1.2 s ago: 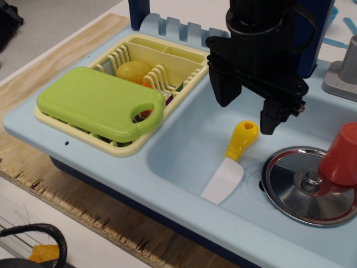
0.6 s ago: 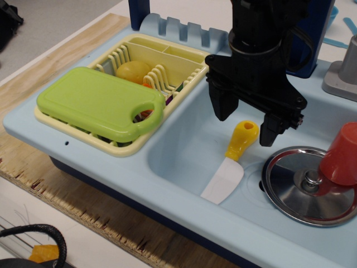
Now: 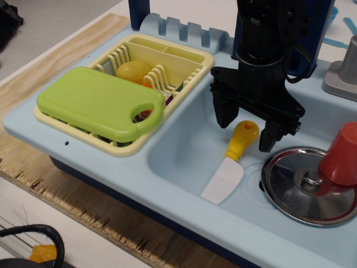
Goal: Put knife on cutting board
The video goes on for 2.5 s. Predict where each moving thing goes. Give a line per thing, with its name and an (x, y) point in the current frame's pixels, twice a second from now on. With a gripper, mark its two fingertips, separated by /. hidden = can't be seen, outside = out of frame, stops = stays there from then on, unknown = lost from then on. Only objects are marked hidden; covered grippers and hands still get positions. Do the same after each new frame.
toy knife with yellow handle: (231, 165) (231, 166) (230, 150) (219, 130) (175, 106) (139, 88)
black robot gripper: (224, 127)/(264, 151) (227, 135)/(255, 151) (236, 122)/(259, 137) (236, 104)/(256, 120) (200, 81)/(220, 97) (172, 63)/(190, 79)

